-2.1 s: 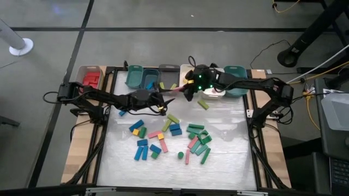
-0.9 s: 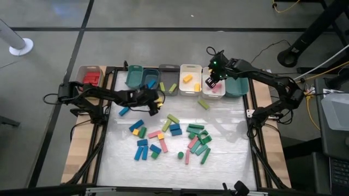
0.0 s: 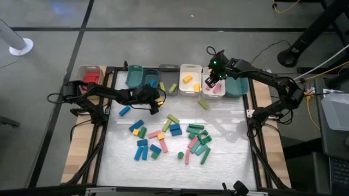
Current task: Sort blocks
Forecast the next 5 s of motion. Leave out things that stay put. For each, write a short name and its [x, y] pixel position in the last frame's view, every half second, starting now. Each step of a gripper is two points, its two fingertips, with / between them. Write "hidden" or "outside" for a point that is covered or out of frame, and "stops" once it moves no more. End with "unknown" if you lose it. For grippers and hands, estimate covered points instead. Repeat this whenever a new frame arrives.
robot's left gripper: [160, 96]/[162, 102] [161, 98]/[162, 103] [167, 100]/[168, 104] [183, 86]/[184, 89] [191, 78]/[193, 82] [190, 79]/[191, 85] [182, 84]/[183, 90] [181, 84]/[182, 90] [181, 85]/[182, 90] [180, 86]/[181, 91] [180, 88]/[180, 94]
robot's right gripper: [211, 77]/[214, 75] [211, 76]/[214, 74] [211, 77]/[213, 75] [203, 86]/[205, 83] [208, 105]/[209, 102] [209, 110]/[210, 107] [205, 107]/[206, 105] [202, 107]/[204, 104] [201, 107]/[205, 102] [203, 108]/[207, 103] [203, 112]/[205, 109]

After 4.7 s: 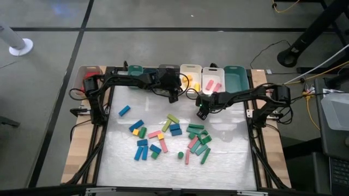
lime green block: hidden hidden [189, 108] [181, 97] [172, 86] [169, 80] stops
blue rectangular block: [124, 111] [124, 111] [124, 111] [124, 111] [124, 111] [124, 111] hidden hidden hidden [145, 77] [147, 78]
robot's left gripper: [180, 87]/[181, 92] [175, 87]/[176, 93] [161, 87]/[162, 93] [141, 102]/[144, 106] [132, 104]/[136, 108] [123, 108]/[127, 112] [125, 110]/[128, 112] [146, 102]/[148, 104] [148, 78]/[150, 80] [145, 74]/[149, 77] [149, 76]/[153, 80]
robot's right gripper: [203, 111]/[206, 106] [203, 112]/[204, 110] [191, 113]/[192, 110] [175, 91]/[176, 87] [172, 83]/[174, 79] [171, 83]/[173, 77] [170, 104]/[170, 98] [179, 125]/[177, 119] [179, 130]/[177, 123] stops

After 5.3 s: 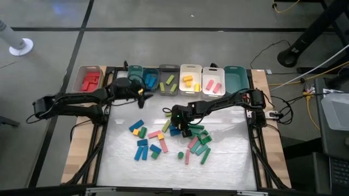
blue rectangular block: [174, 127] [164, 111] [155, 88] [155, 79] [159, 79] [167, 82] [169, 83] [169, 83] [169, 84] [170, 85] hidden
robot's left gripper: [151, 91]/[153, 95] [145, 110]/[147, 114] [146, 117]/[147, 121] [145, 119]/[147, 123] [145, 119]/[147, 123] [145, 117]/[147, 121] stops
robot's right gripper: [177, 128]/[176, 124] [167, 115]/[166, 111] [155, 86]/[155, 81] [152, 80]/[153, 75] [157, 77]/[157, 72] [170, 78]/[172, 73] [168, 75]/[171, 72] [163, 67]/[166, 64] [167, 78]/[170, 76] [169, 83]/[172, 81] [170, 85]/[174, 83]

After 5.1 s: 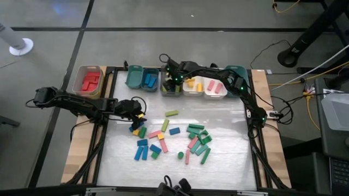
robot's left gripper: [145, 115]/[147, 120] [145, 115]/[147, 120] [151, 112]/[152, 117] [159, 90]/[161, 95] [170, 75]/[173, 78] [168, 78]/[172, 78] [170, 85]/[174, 85] [168, 88]/[173, 87] [170, 89]/[174, 88] [171, 88]/[175, 87] [169, 81]/[172, 82]
robot's right gripper: [171, 86]/[175, 84] [172, 88]/[176, 86] [169, 84]/[173, 82] [174, 75]/[177, 71] [193, 64]/[197, 59] [201, 57]/[204, 52] [206, 54]/[209, 49] [206, 50]/[209, 45] [203, 52]/[206, 47] [202, 52]/[205, 48] [200, 58]/[202, 55]

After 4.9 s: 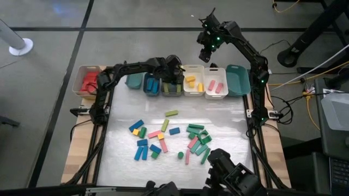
blue rectangular block: [174, 131] [174, 131] [174, 131] [174, 131] [174, 131] [174, 131] hidden hidden hidden [151, 82] [151, 83]
robot's left gripper: [173, 82]/[176, 83] [149, 81]/[153, 83] [144, 87]/[148, 90] [145, 85]/[148, 89] [138, 97]/[141, 101] [141, 101]/[143, 104] [144, 103]/[146, 107] [141, 104]/[143, 108] [132, 109]/[135, 112] [132, 109]/[135, 112] [136, 113]/[139, 116]
robot's right gripper: [201, 56]/[203, 52] [193, 65]/[194, 62] [186, 82]/[185, 78] [184, 111]/[182, 107] [177, 122]/[176, 117] [176, 133]/[175, 127] [176, 133]/[175, 128] [174, 130]/[173, 126] [158, 103]/[158, 98] [151, 85]/[151, 80] [152, 84]/[153, 79]

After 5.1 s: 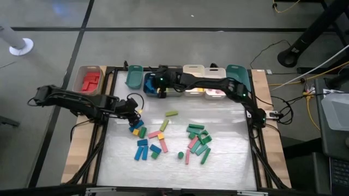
long blue block: [136, 126] hidden hidden hidden hidden hidden [155, 81] stops
robot's left gripper: [137, 114]/[139, 118] [138, 121]/[140, 124] [139, 122]/[141, 126] [143, 115]/[144, 118] [155, 88]/[157, 91] [150, 74]/[153, 77] stops
robot's right gripper: [155, 83]/[155, 77] [168, 74]/[169, 68] [185, 76]/[186, 70] [197, 93]/[198, 88] [199, 112]/[201, 106] [202, 121]/[203, 116] [201, 124]/[202, 118] [199, 128]/[201, 123] [200, 129]/[202, 124] [198, 122]/[198, 120] [204, 98]/[205, 96]

